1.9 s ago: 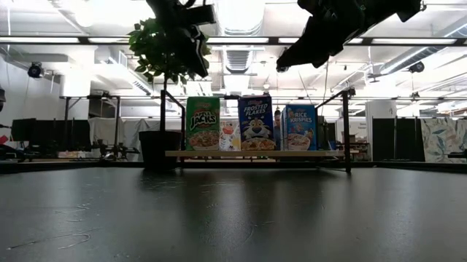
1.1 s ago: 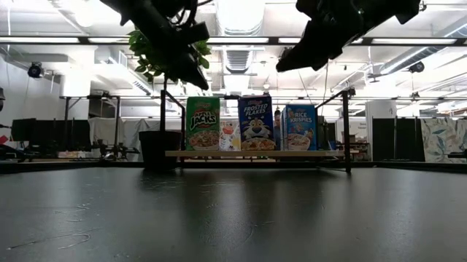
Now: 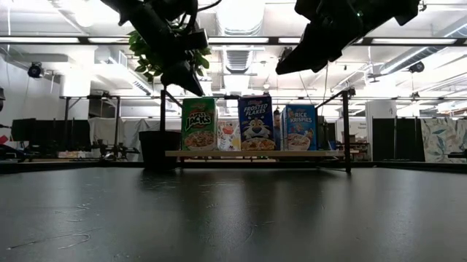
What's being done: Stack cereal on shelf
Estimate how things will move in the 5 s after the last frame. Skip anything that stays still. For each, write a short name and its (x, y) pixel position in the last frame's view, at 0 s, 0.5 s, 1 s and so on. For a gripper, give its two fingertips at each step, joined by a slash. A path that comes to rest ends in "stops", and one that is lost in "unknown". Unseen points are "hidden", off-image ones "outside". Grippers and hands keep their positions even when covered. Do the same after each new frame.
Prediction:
blue Rice Krispies box: hidden hidden hidden hidden hidden hidden hidden hidden hidden (39, 57) (191, 38)
left gripper: (199, 96)/(203, 95) (200, 70)/(203, 69) (167, 53)/(172, 49) (130, 42)/(138, 35) outside outside outside outside outside outside outside
right gripper: (276, 70)/(278, 74) (276, 70)/(278, 74) (275, 69)/(277, 73) (274, 67)/(277, 72) (273, 66)/(276, 71) (272, 65)/(275, 69) (272, 64)/(275, 69) (272, 64)/(275, 69) (273, 66)/(276, 71) (281, 69)/(283, 73) (301, 64)/(304, 68)

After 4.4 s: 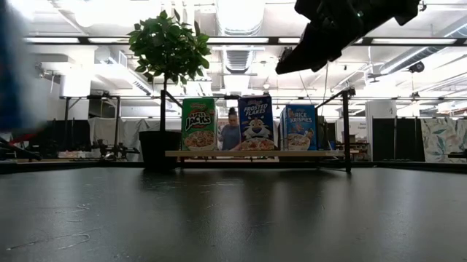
blue Rice Krispies box: (2, 64) (185, 31) (212, 69) (239, 108) (217, 133) stops
left gripper: outside outside outside (233, 92)/(239, 87) (235, 92)/(240, 88) (224, 62)/(230, 57) (194, 53)/(199, 49) (179, 48)/(184, 42) (171, 43)/(176, 37) (162, 39)/(167, 34) (161, 36)/(167, 31)
right gripper: (276, 70)/(278, 74) (301, 64)/(303, 68) (304, 62)/(306, 66) (308, 60)/(310, 64) (309, 60)/(311, 64) (300, 57)/(302, 62) (269, 74)/(271, 79) (234, 78)/(237, 83) (216, 71)/(219, 75) (212, 62)/(216, 68) (208, 55)/(212, 65)

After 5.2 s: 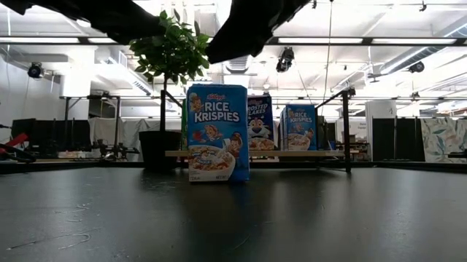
blue Rice Krispies box: (217, 133) (217, 133) (217, 133) (217, 126) (248, 103) (288, 97) (307, 104) (300, 118) (298, 122) stops
right gripper: (206, 52)/(211, 63) (216, 60)/(218, 74) (226, 91)/(228, 95) (220, 88)/(222, 90) (246, 66)/(249, 67) (287, 67)/(289, 68) (308, 81)/(309, 82) (302, 98)/(303, 99) (303, 102)/(304, 102) (304, 101)/(306, 102) (295, 77)/(300, 78)

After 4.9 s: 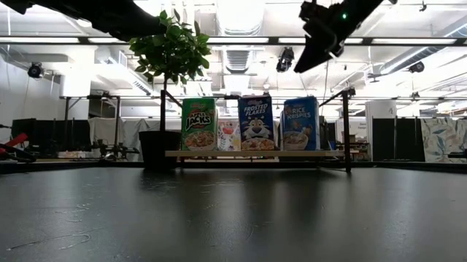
right gripper: (294, 71)/(299, 73) (301, 110)/(304, 110) (300, 132)/(304, 132) (303, 130)/(306, 130) (303, 110)/(307, 110) (302, 106)/(305, 107) (286, 81)/(289, 83) (311, 102)/(314, 102) (317, 103)/(320, 103) (316, 108)/(319, 108) (312, 114)/(316, 113)

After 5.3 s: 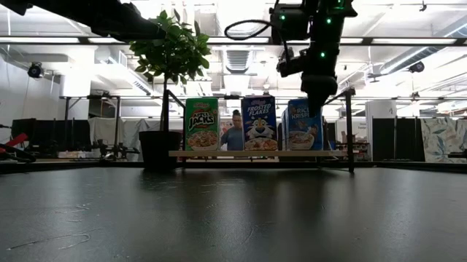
right gripper: (311, 117)/(314, 116) (317, 116)/(321, 115) (312, 103)/(315, 104) (290, 91)/(293, 92) (282, 97)/(285, 98) (287, 100)/(290, 101) (287, 97)/(290, 98) (300, 94)/(303, 95) (313, 92)/(317, 93) (304, 95)/(308, 97) (296, 101)/(300, 102)

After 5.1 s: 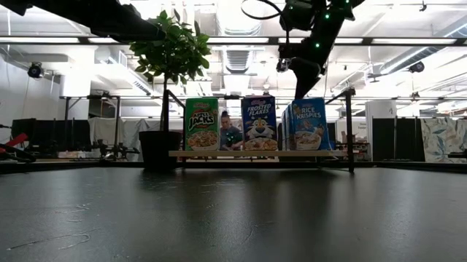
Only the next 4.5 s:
right gripper: (295, 103)/(298, 103) (296, 97)/(300, 98) (303, 90)/(307, 92) (309, 90)/(313, 92) (319, 100)/(322, 100) (324, 101)/(327, 101) (326, 93)/(329, 94) (322, 101)/(325, 101) (302, 94)/(305, 95) (287, 87)/(290, 89)

